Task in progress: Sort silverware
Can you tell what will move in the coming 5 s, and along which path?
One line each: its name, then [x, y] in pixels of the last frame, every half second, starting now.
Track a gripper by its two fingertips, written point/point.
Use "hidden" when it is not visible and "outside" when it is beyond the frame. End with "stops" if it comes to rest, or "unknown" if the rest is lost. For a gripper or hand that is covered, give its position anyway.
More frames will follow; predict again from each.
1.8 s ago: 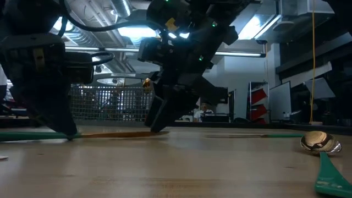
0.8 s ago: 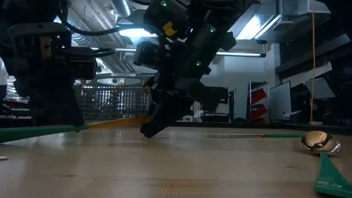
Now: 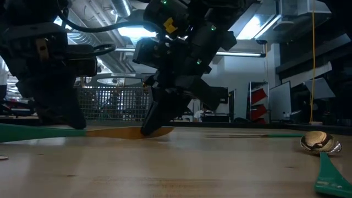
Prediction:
gold knife with green handle: [81, 133] [92, 129] [118, 101] [131, 79] [143, 77] [140, 80] [138, 84] [136, 89] [135, 91] stops
robot's left gripper: [84, 128]/[84, 126] [79, 112]/[79, 111] [74, 69]/[74, 69] [65, 71]/[65, 71] [69, 71]/[69, 71] [70, 70]/[70, 70] [70, 70]/[70, 70] [70, 70]/[70, 70] [71, 57]/[71, 57] outside outside
robot's right gripper: [144, 135]/[144, 134] [151, 128]/[150, 128] [158, 92]/[158, 92] [164, 52]/[164, 52] [171, 61]/[171, 61] [163, 63]/[163, 63] [155, 63]/[154, 62] [155, 65]/[152, 61] [160, 60]/[158, 56] [164, 69]/[162, 65] [169, 46]/[164, 47]

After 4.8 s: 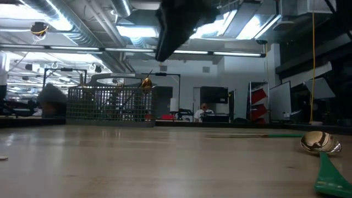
gold knife with green handle: [2, 158] [3, 157] [4, 155] [6, 151] [7, 150] [7, 150] [7, 150] [6, 151] [14, 150] [57, 140] [92, 136]
robot's left gripper: outside outside outside outside outside outside outside outside outside [57, 142]/[56, 143] [106, 135]/[106, 135]
robot's right gripper: [161, 60]/[159, 59] outside/[188, 10] outside outside outside outside outside outside outside [176, 64]/[172, 64] [177, 132]/[174, 129]

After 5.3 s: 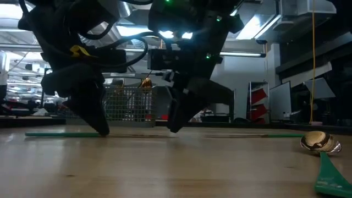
gold knife with green handle: [101, 135] [101, 135] [101, 135] [104, 136] [109, 137] [113, 138] [114, 139] [114, 139] [114, 139] [119, 139] [124, 139]
robot's left gripper: [106, 136]/[106, 137] [106, 138]/[106, 139] [103, 142]/[103, 142] [113, 140]/[113, 140] [121, 136]/[122, 135] [120, 130]/[120, 129] [108, 124]/[108, 123] [104, 119]/[102, 118] [109, 134]/[103, 135] [108, 147]/[107, 147] [117, 144]/[117, 144]
robot's right gripper: [174, 132]/[171, 128] [173, 131]/[169, 128] [173, 131]/[169, 127] [173, 134]/[169, 131] [174, 134]/[170, 131] [182, 127]/[177, 123] [235, 100]/[230, 100] [201, 79]/[200, 82] [185, 89]/[183, 92] [180, 94]/[178, 96] [178, 118]/[175, 117]

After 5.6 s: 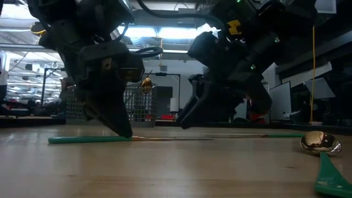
gold knife with green handle: [130, 139] [130, 139] [130, 139] [132, 139] [133, 139] [133, 139] [131, 140] [135, 140] [128, 139] [121, 139] [116, 138]
robot's left gripper: [130, 139]/[130, 139] [137, 135]/[137, 134] [141, 130]/[140, 128] [135, 132]/[134, 132] [133, 144]/[132, 145] [127, 147]/[127, 146] [132, 145]/[132, 145] [139, 142]/[139, 142] [138, 143]/[137, 142] [117, 139]/[117, 139] [98, 113]/[98, 113]
robot's right gripper: [182, 128]/[179, 125] [182, 128]/[179, 125] [182, 128]/[179, 125] [184, 130]/[181, 127] [188, 134]/[184, 130] [188, 133]/[184, 130] [186, 131]/[182, 128] [198, 139]/[193, 136] [191, 124]/[186, 121] [212, 130]/[206, 128] [234, 112]/[227, 111]

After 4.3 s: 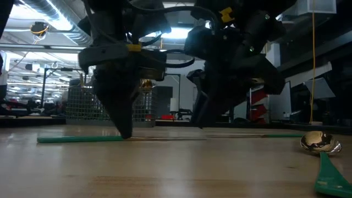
gold knife with green handle: [122, 139] [118, 138] [114, 138] [112, 138] [112, 138] [112, 138] [112, 138] [114, 138] [111, 139] [122, 139] [122, 139]
robot's left gripper: [129, 138]/[128, 138] [113, 122]/[113, 122] [127, 103]/[127, 103] [133, 104]/[133, 103] [128, 113]/[124, 110] [112, 134]/[108, 136] [110, 141]/[108, 142] [107, 143]/[105, 143] [108, 143]/[107, 143] [121, 135]/[121, 135] [122, 135]/[121, 133]
robot's right gripper: [199, 128]/[194, 126] [233, 114]/[226, 112] [227, 109]/[221, 107] [208, 97]/[204, 97] [207, 96]/[203, 96] [200, 92]/[196, 93] [200, 93]/[197, 93] [201, 93]/[197, 94] [229, 104]/[222, 105] [247, 109]/[240, 110] [236, 102]/[230, 104]

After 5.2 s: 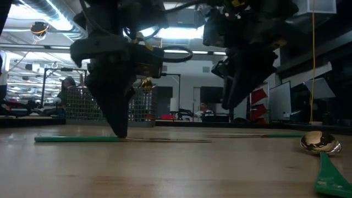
gold knife with green handle: [122, 139] [124, 139] [124, 139] [117, 139] [116, 139] [116, 139] [116, 140] stops
robot's left gripper: [125, 136]/[123, 134] [122, 143]/[121, 144] [117, 145]/[116, 146] [119, 140]/[118, 140] [119, 138]/[119, 137] [102, 139]/[102, 139] [110, 139]/[109, 138] [120, 138]/[120, 138] [120, 138]/[118, 136] [121, 127]/[118, 126] [120, 136]/[117, 137]
robot's right gripper: [232, 108]/[226, 109] [219, 104]/[214, 106] [216, 103]/[212, 105] [219, 104]/[214, 105] [225, 105]/[218, 106] [248, 114]/[240, 114] [229, 107]/[222, 107] [217, 138]/[211, 137] [211, 137]/[206, 135] stops

